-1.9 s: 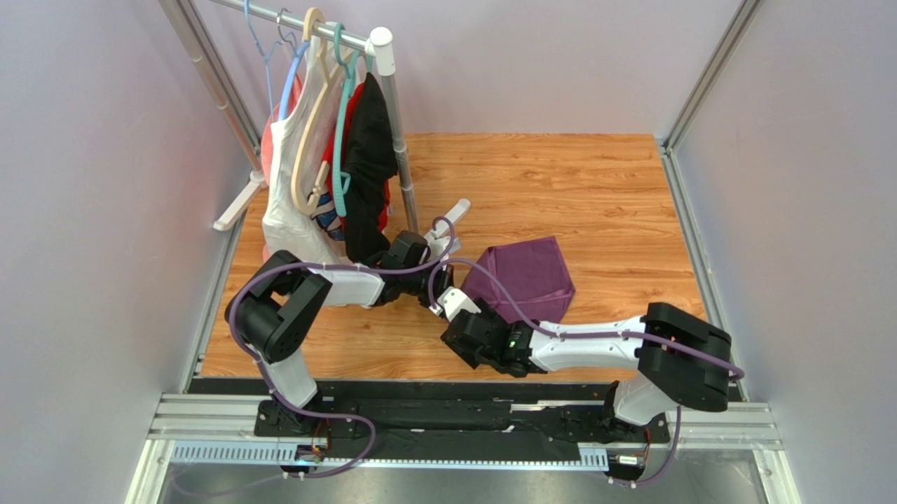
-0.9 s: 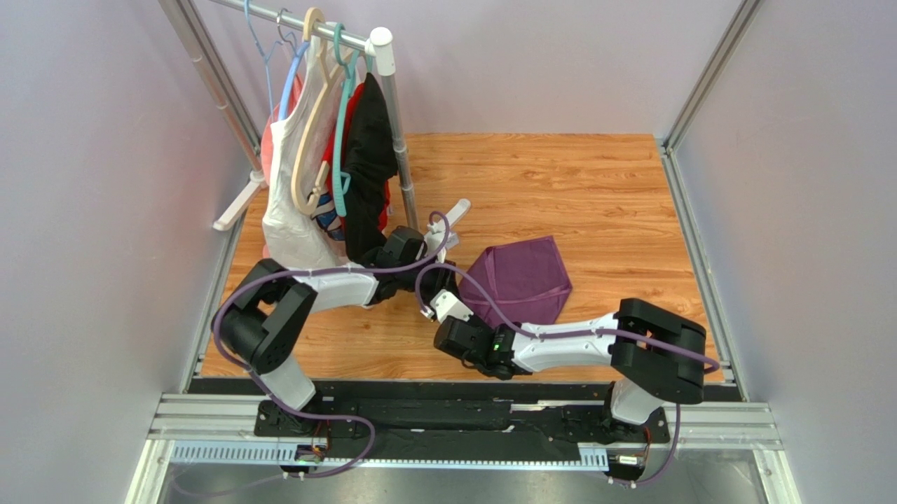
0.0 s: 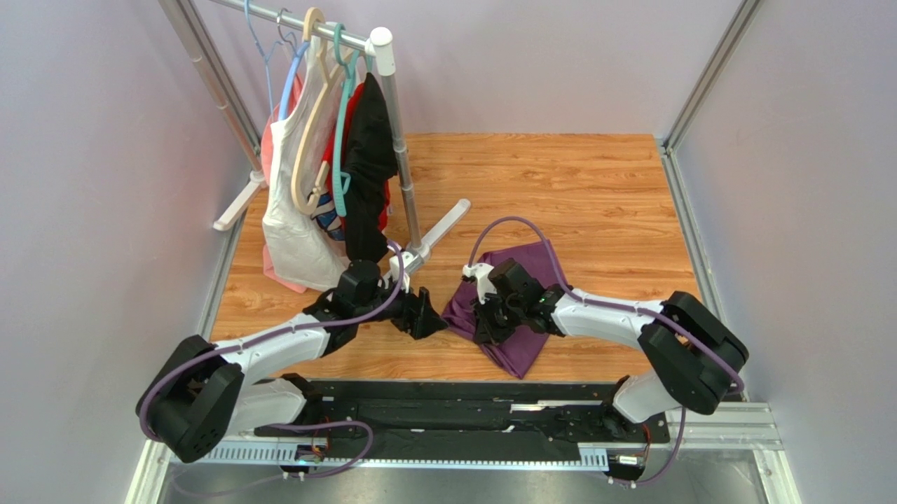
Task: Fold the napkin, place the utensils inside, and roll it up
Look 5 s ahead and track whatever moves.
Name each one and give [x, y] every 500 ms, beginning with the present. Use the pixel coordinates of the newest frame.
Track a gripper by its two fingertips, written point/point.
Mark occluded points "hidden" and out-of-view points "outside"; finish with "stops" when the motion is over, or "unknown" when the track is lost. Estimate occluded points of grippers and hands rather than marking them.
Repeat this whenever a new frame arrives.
robot's left gripper: [429, 309]/[447, 324] [433, 305]/[448, 324] [431, 299]/[448, 319] [436, 304]/[451, 322] [443, 307]/[450, 315] [457, 303]/[457, 303] [462, 301]/[462, 301] [457, 304]/[457, 304] [456, 304]/[456, 304] [455, 303]/[455, 303] [444, 291]/[457, 297]
robot's right gripper: [476, 340]/[476, 340] [468, 336]/[468, 336] [469, 332]/[469, 332] [469, 333]/[469, 333] [469, 332]/[469, 332] [469, 332]/[470, 332] [466, 327]/[476, 325] [467, 328]/[485, 317] [471, 351]/[486, 336] [476, 345]/[476, 345] [475, 346]/[475, 346]

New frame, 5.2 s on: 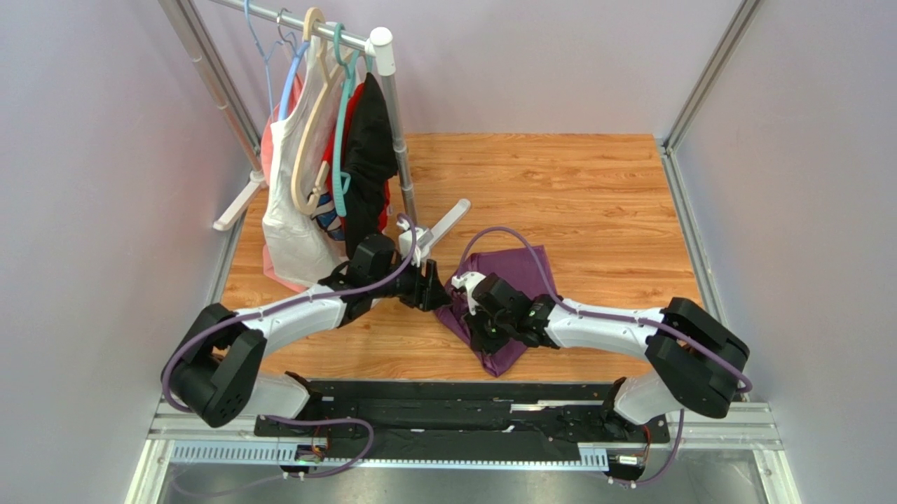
robot's left gripper: [438, 293]/[452, 300] [426, 305]/[443, 316] [427, 305]/[447, 316] [439, 304]/[446, 308] stops
robot's right gripper: [473, 347]/[473, 347] [471, 349]/[471, 349] [470, 349]/[470, 349] [471, 348]/[471, 348] [467, 339]/[477, 337] [475, 336]/[494, 320] [476, 370]/[497, 351] [496, 355]/[496, 355] [501, 361]/[501, 361] [509, 366]/[521, 362] [510, 369]/[524, 365]

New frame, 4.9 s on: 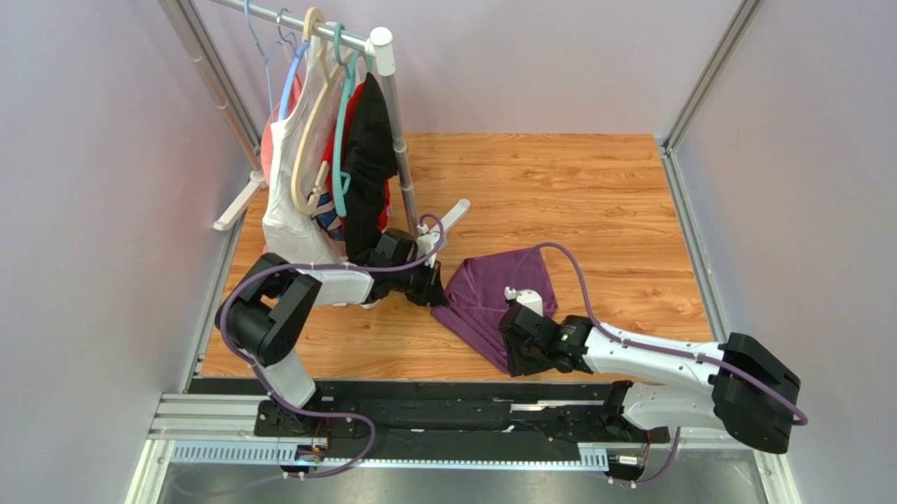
purple cloth napkin: [498, 304] [498, 304] [498, 304] [498, 304] [498, 304] [498, 304] [495, 304] [488, 308] [483, 313] stops
robot's left gripper: [446, 302]/[446, 302] [446, 302]/[446, 302] [446, 303]/[446, 303] [446, 303]/[446, 303] [446, 303]/[446, 303] [446, 303]/[446, 303] [439, 304]/[443, 306] [421, 294]/[441, 307] [408, 305]/[431, 316] [410, 311]/[431, 322] [424, 312]/[442, 330]
robot's right gripper: [511, 369]/[525, 365] [498, 365]/[520, 357] [459, 356]/[477, 339] [460, 353]/[476, 334] [465, 346]/[481, 329] [469, 344]/[485, 330] [469, 343]/[472, 341] [455, 346]/[457, 345] [455, 354]/[456, 353] stops

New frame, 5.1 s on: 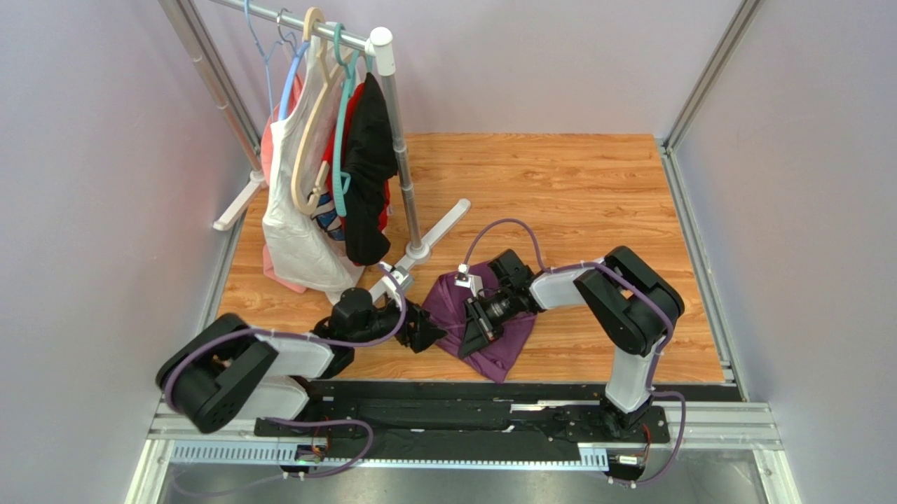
purple cloth napkin: [484, 316] [484, 316] [485, 316] [487, 314] [491, 306] stops
robot's left gripper: [430, 313]/[447, 330] [434, 314]/[449, 328] [439, 319]/[447, 327] [447, 323]/[447, 323] [454, 318]/[454, 318] [453, 316]/[453, 316] stops
robot's right gripper: [460, 354]/[461, 354] [461, 354]/[462, 354] [462, 353]/[464, 353] [463, 351]/[466, 351] [481, 323]/[498, 318] [481, 365]/[500, 353] [490, 362]/[512, 351] [478, 358]/[499, 341] [468, 351]/[486, 331] [471, 343]/[482, 332] [469, 336]/[469, 336]

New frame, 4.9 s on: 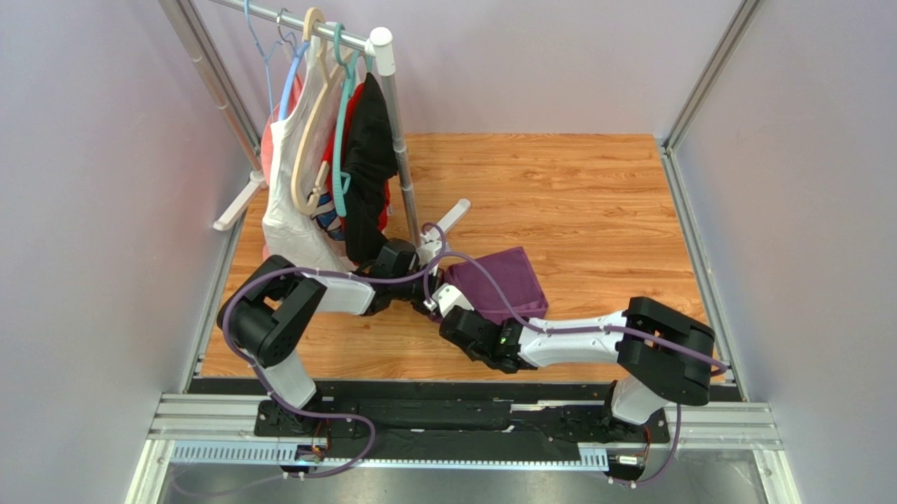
purple cloth napkin: [493, 301] [493, 308] [491, 318] [491, 320] [491, 319] [491, 319] [495, 312] stops
robot's left gripper: [455, 313]/[455, 313] [429, 307]/[447, 315] [408, 308]/[430, 319] [418, 309]/[438, 320] [430, 314]/[440, 319] [439, 313]/[439, 313] [442, 306]/[442, 306] stops
robot's right gripper: [471, 335]/[472, 334] [468, 344]/[469, 343] [467, 353]/[468, 352] [467, 350]/[468, 350] [466, 345]/[466, 345] [465, 345]/[466, 345] [466, 334]/[477, 331] [484, 326]/[505, 314] [500, 343]/[514, 335] [505, 357]/[510, 355] [500, 360]/[510, 358]

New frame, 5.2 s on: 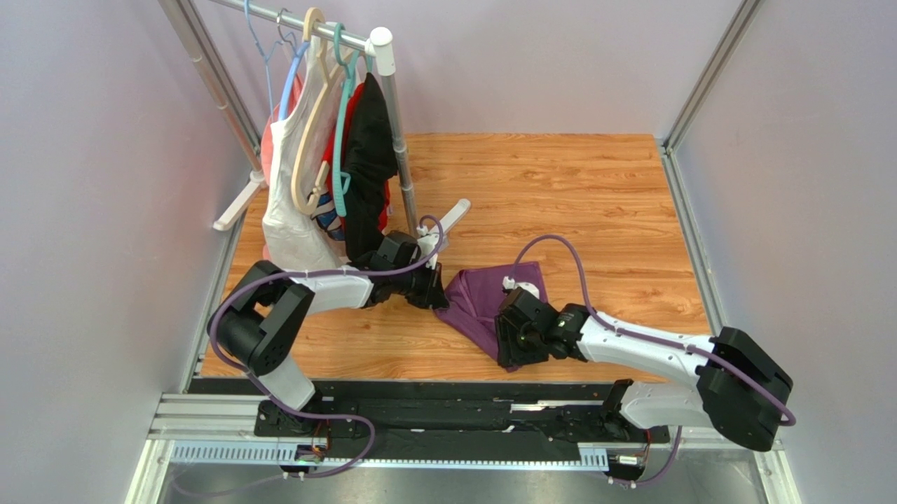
purple cloth napkin: [496, 309] [497, 309] [498, 309] [496, 310] [491, 315] [485, 320] [480, 324] [479, 324] [478, 320] stops
robot's left gripper: [447, 304]/[447, 304] [446, 305]/[446, 305] [446, 306]/[446, 306] [447, 306]/[447, 306] [433, 297]/[452, 306] [419, 300]/[442, 311] [415, 298]/[437, 308] [427, 309]/[428, 310] [431, 307]/[431, 307] stops
robot's right gripper: [500, 362]/[518, 359] [483, 335]/[510, 323] [462, 352]/[481, 330] [469, 348]/[486, 330] [475, 338]/[477, 337] [458, 344]/[460, 343] [457, 347]/[458, 347] [458, 346]/[459, 346] [464, 344]/[478, 339] [489, 346]/[511, 332] [489, 358]/[508, 345]

